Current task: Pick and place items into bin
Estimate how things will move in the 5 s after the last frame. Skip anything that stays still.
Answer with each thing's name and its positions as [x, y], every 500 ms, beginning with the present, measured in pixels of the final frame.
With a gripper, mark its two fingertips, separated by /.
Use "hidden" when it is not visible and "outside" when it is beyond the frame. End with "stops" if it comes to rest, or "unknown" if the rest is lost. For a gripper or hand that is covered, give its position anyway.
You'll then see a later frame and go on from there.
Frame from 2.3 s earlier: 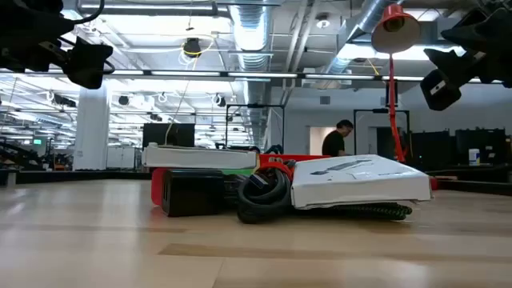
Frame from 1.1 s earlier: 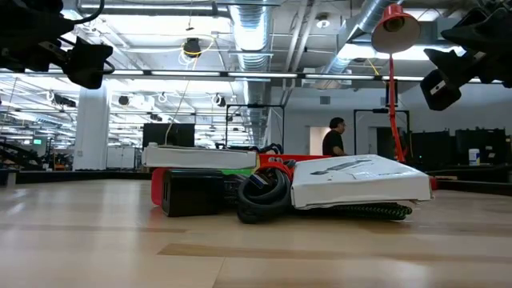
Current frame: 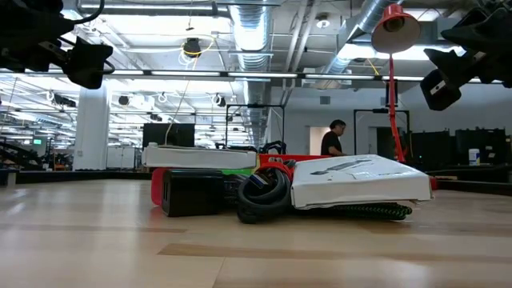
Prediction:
robot's left gripper: [109, 52]/[72, 30] [109, 51]/[72, 29] [111, 30]/[75, 3] outside [149, 38]/[133, 25] [156, 91]/[136, 94] [151, 122]/[128, 136] [144, 119]/[119, 144] [141, 154]/[114, 187] [154, 156]/[124, 191] [163, 143]/[134, 180]

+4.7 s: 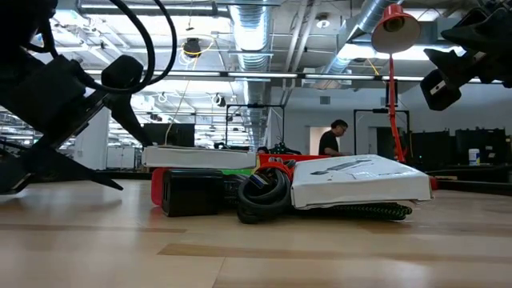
robot's left gripper: [155, 154]/[125, 189] [163, 142]/[135, 179] [166, 144]/[137, 181] [170, 139]/[141, 177] [175, 140]/[146, 178] [176, 138]/[147, 176] [179, 142]/[149, 180] [180, 139]/[150, 178] [181, 142]/[151, 180] [181, 143]/[152, 179] [175, 150]/[157, 173]

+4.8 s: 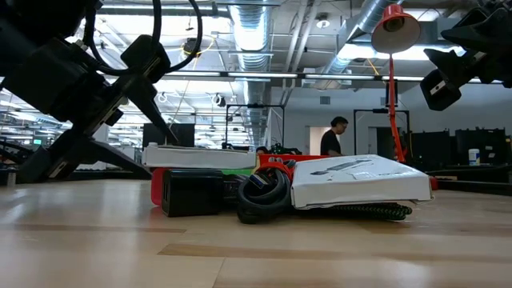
slim white box: [199, 158] [203, 149] [202, 150] [206, 138] [220, 104] [213, 113] [204, 130] [202, 137] [196, 144] [197, 152] [201, 158]
robot's left gripper: [178, 147]/[154, 175] [172, 154]/[161, 168] [170, 154]/[164, 162] [176, 135]/[172, 142] [189, 103]/[187, 110] [185, 100]/[184, 106] [176, 122]/[174, 127] [178, 125]/[176, 130] [181, 125]/[176, 134] [182, 120]/[175, 134] [180, 109]/[172, 126]

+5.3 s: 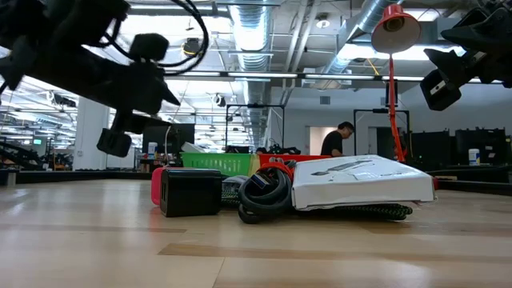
robot's left gripper: [179, 106]/[173, 123] [164, 67]/[158, 76] [96, 76]/[60, 65] [97, 74]/[63, 63] [99, 76]/[67, 66] stops
robot's right gripper: [442, 37]/[427, 52] [442, 37]/[427, 52] [442, 37]/[427, 52] [442, 37]/[427, 52] [442, 37]/[426, 51] [443, 30]/[426, 43] outside outside [419, 9]/[417, 21] outside [352, 13]/[350, 26]

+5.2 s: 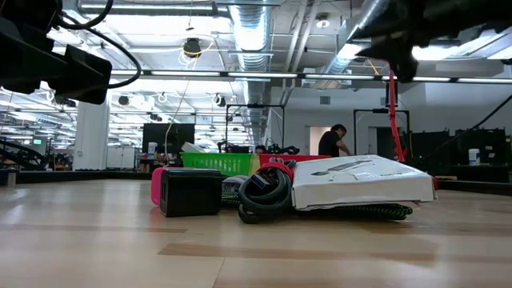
robot's right gripper: [354, 40]/[354, 55] [367, 95]/[372, 120] [368, 121]/[375, 147] [375, 129]/[382, 159] [372, 146]/[380, 176] [363, 137]/[370, 170] [363, 136]/[370, 170] [366, 141]/[373, 174] stops

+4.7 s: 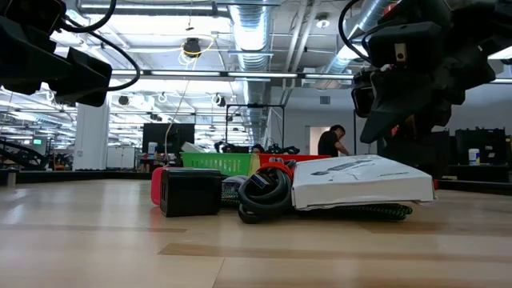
white box with green edge: [362, 182] [362, 182] [362, 182] [362, 182] [348, 186] [332, 163] [315, 134] [298, 104] [259, 95] [252, 103] [248, 120]
black USB charger: [190, 193] [190, 193] [190, 193] [190, 193] [190, 193] [185, 192] [178, 192] [171, 191] stops
coiled black cable with red strap: [266, 192] [266, 192] [266, 192] [266, 192] [254, 191] [248, 190] [243, 189] [238, 189] stops
green and black braided cable: [320, 206] [320, 206] [320, 206] [320, 206] [309, 196] [309, 196] [311, 200] stops
robot's right gripper: [364, 141]/[372, 173] [362, 142]/[370, 173] [362, 142]/[370, 174] [361, 142]/[369, 173] [355, 159]/[364, 190] [337, 175]/[343, 201] [340, 165]/[340, 169] [338, 105]/[338, 108] [293, 87]/[293, 88] [278, 89]/[278, 90] [265, 102]/[266, 102]

